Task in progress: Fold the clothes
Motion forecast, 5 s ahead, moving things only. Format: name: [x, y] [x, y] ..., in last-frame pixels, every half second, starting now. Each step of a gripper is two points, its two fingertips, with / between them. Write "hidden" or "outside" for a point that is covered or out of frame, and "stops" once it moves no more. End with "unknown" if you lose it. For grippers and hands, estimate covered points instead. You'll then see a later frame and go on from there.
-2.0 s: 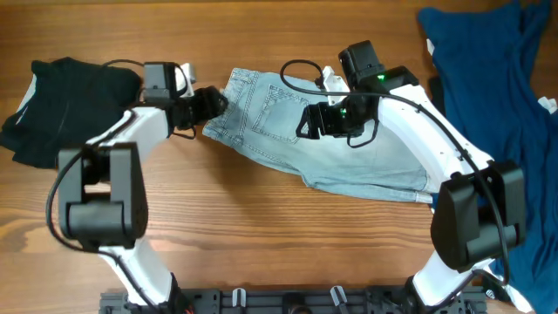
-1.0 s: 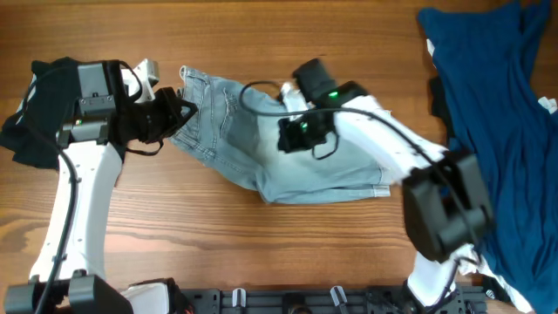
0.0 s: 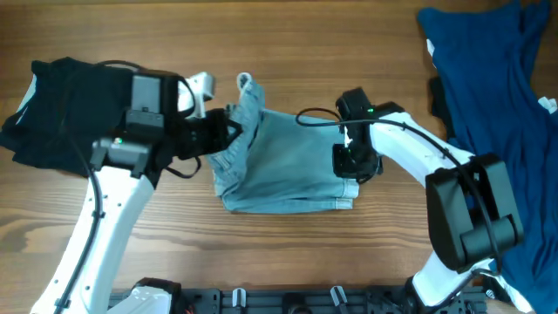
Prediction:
light blue denim shorts: [279, 160] [297, 167] [299, 166] [299, 164] [309, 158] [303, 162] [303, 160] [323, 164] [121, 115] [83, 104] [97, 119]
robot's left gripper: [238, 129]/[238, 129] [306, 143]/[306, 143] [316, 148]/[324, 146] [248, 139]/[260, 135] [250, 158]/[268, 152] [246, 160]/[268, 156] [244, 146]/[279, 141] [285, 155]/[286, 155] [52, 83]/[54, 82] [20, 55]/[21, 54] [73, 132]/[78, 126]
robot's right gripper: [344, 176]/[347, 176] [343, 176]/[347, 176] [354, 168]/[360, 169] [324, 185]/[333, 185] [336, 123]/[353, 123] [338, 174]/[354, 176] [339, 144]/[358, 143] [342, 138]/[363, 138] [347, 135]/[369, 135] [348, 141]/[370, 140] [347, 141]/[371, 140]

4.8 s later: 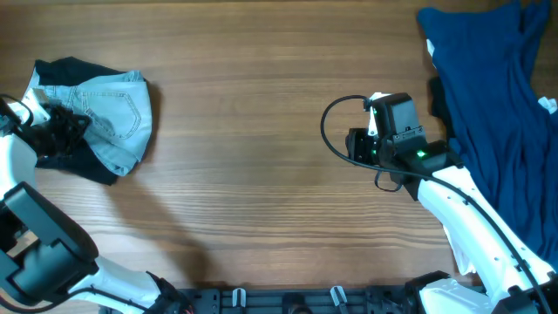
light blue denim shorts: [99, 118] [94, 120] [85, 129] [79, 131] stops
robot's left gripper: [82, 124]/[85, 121] [23, 138]/[40, 111] [56, 155]/[58, 152] [148, 125]/[185, 111] [136, 166]/[185, 163] [133, 174]/[184, 172] [134, 174]/[184, 172] [134, 174]/[184, 172] [133, 175]/[184, 173] [135, 188]/[184, 186] [137, 168]/[184, 169]
robot's right gripper: [347, 141]/[370, 140] [347, 141]/[371, 141] [347, 144]/[372, 143] [337, 104]/[377, 106] [394, 151]/[441, 158] [389, 160]/[435, 168] [404, 156]/[452, 153] [384, 166]/[431, 156] stops

